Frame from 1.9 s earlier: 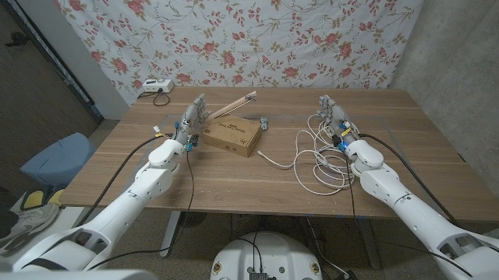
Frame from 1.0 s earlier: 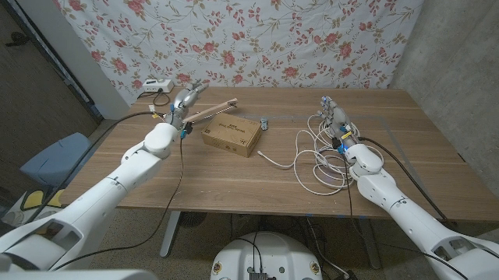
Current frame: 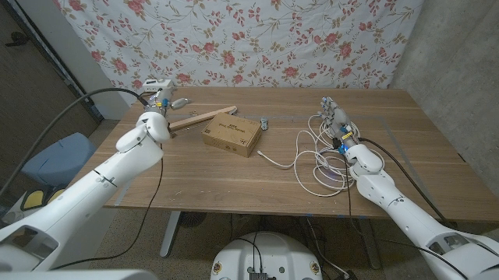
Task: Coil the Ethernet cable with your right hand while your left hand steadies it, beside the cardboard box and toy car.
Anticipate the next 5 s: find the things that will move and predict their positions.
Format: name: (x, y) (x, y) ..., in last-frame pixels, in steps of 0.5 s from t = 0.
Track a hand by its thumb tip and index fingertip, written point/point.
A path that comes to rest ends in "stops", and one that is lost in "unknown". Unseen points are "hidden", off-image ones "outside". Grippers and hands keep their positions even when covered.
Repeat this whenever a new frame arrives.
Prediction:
wooden clip hanger: (202, 119) (202, 119) (202, 119) (202, 119) (202, 119) (202, 119) (202, 119) (201, 118) (200, 116) (203, 114) (205, 108)
left robot hand: (191, 100)/(172, 84) (183, 104)/(170, 89) (182, 108)/(172, 94) (182, 114)/(175, 99) (182, 121)/(179, 104) (182, 125)/(182, 109) (182, 129)/(185, 114) (184, 129)/(187, 115) (187, 127)/(187, 116) (192, 126)/(187, 116) (195, 119)/(188, 110)

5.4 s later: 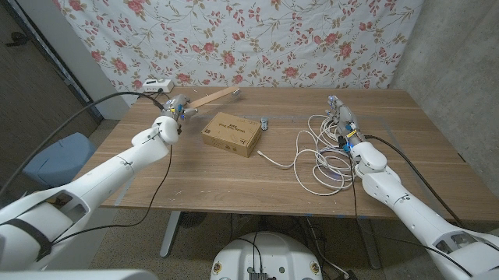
wooden clip hanger: (206, 101) (209, 94) (213, 86) (218, 80) (226, 81) (233, 82) (238, 82) (242, 82) (246, 82) stops
left robot hand: (197, 110)/(189, 101) (202, 103)/(193, 94) (207, 97)/(197, 88) (212, 91)/(202, 82) (217, 92)/(208, 82) (222, 91)/(215, 81) (226, 91)/(219, 80) (227, 91)/(220, 80) stops
right robot hand: (326, 112)/(329, 97) (321, 111)/(321, 96) (317, 109)/(313, 96) (310, 109)/(304, 97) (291, 113)/(289, 105) (273, 125)/(271, 117) (265, 136)/(263, 126) (262, 144)/(263, 133) (259, 152)/(263, 140) (263, 158)/(266, 146) (268, 162)/(270, 152)

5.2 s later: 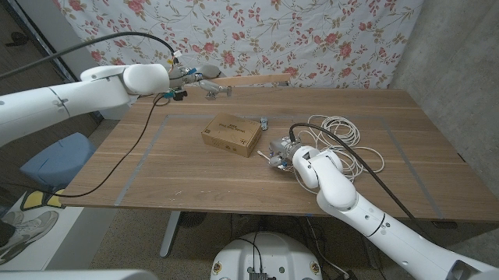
wooden clip hanger: (249, 82) (249, 82) (249, 83) (251, 84) (254, 83) (260, 84) (267, 86) (273, 90) (278, 94) (283, 97) (286, 99)
white Ethernet cable: (328, 155) (329, 155) (330, 154) (330, 153) (330, 152) (330, 151) (331, 149) (332, 148) (332, 147) stops
left robot hand: (230, 90)/(222, 79) (229, 91)/(222, 80) (230, 92)/(223, 81) (232, 93)/(225, 81) (236, 93)/(229, 82) (241, 93)/(233, 82) (248, 95)/(240, 83) (255, 98)/(247, 87) (260, 102)/(253, 90) (266, 104)/(258, 92) (272, 105)/(263, 93)
right robot hand: (270, 164)/(271, 155) (273, 161)/(272, 154) (275, 154)/(273, 147) (280, 141)/(279, 134) (287, 125)/(289, 120) (287, 110)/(291, 105) (288, 92)/(292, 89) (288, 74)/(294, 71) (288, 57)/(294, 55) (286, 44)/(292, 42) (275, 35)/(282, 33)

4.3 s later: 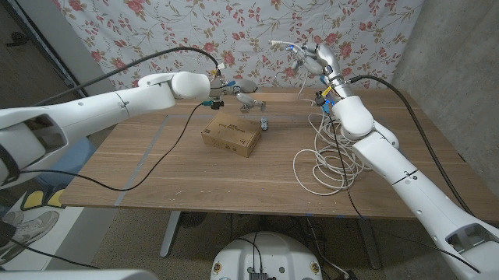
wooden clip hanger: (281, 96) (285, 98) (288, 100) (290, 107) (294, 105) (299, 100) (303, 100) (302, 98) (293, 88) (285, 79) (271, 55)
left robot hand: (264, 104)/(257, 92) (269, 104)/(261, 93) (275, 107)/(267, 95) (275, 114)/(267, 101) (278, 112)/(269, 100) (281, 109)/(272, 96) (280, 110)/(271, 97) (273, 111)/(263, 98) (263, 105)/(250, 93) (252, 99)/(237, 87) (245, 83)/(226, 75)
right robot hand: (288, 47)/(295, 46) (281, 39)/(288, 37) (266, 30)/(273, 27) (260, 21)/(267, 18) (261, 19)/(268, 16) (264, 20)/(271, 17) (277, 24)/(284, 21) (291, 29)/(298, 26) (299, 36)/(306, 34) (307, 43)/(313, 42) (304, 55)/(311, 54)

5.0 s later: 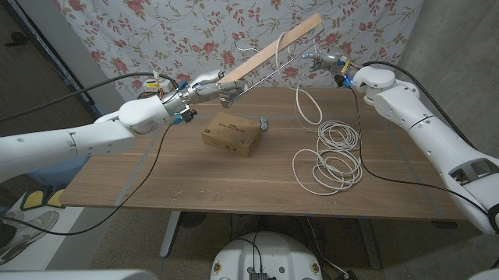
wooden clip hanger: (271, 55) (262, 52) (261, 56) (262, 60) (268, 70) (272, 79) (278, 87) (284, 95) (291, 102) (298, 110) (307, 114)
left robot hand: (245, 83)/(226, 75) (241, 79)/(223, 73) (242, 79)/(225, 72) (244, 80)/(228, 71) (251, 87)/(238, 75) (255, 92)/(245, 80) (260, 97)/(251, 85) (266, 103)/(259, 91) (273, 109)/(266, 97) (280, 115)/(274, 103) (285, 118)/(278, 104)
right robot hand: (304, 55)/(311, 54) (306, 71)/(312, 72) (312, 87)/(318, 87) (319, 101)/(325, 101) (332, 102)/(339, 102) (338, 93)/(345, 93) (335, 79)/(343, 79) (329, 65)/(337, 64) (322, 53)/(330, 51) (316, 42)/(324, 40) (313, 43)/(321, 41)

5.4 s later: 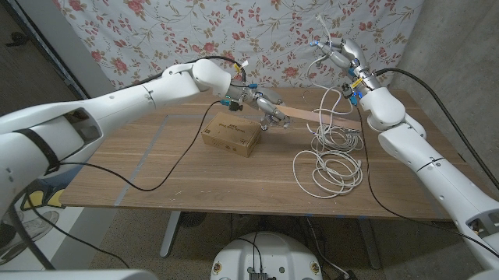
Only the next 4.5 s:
wooden clip hanger: (313, 118) (316, 121) (312, 108) (308, 96) (302, 72) (292, 54) (287, 52) (285, 57) (286, 61) (287, 69)
left robot hand: (288, 120)/(281, 105) (286, 121)/(280, 106) (280, 112)/(271, 98) (274, 103)/(262, 89) (269, 88)/(254, 75) (263, 75)/(248, 64) (263, 73)/(248, 62) (264, 75)/(250, 64) (266, 78)/(253, 66) (268, 82)/(257, 70)
right robot hand: (311, 44)/(320, 41) (315, 51)/(323, 48) (321, 62)/(329, 61) (327, 73)/(334, 73) (324, 79)/(331, 79) (324, 85)/(331, 86) (328, 89)/(335, 89) (334, 90)/(341, 90) (339, 90)/(347, 90) (341, 87)/(348, 87)

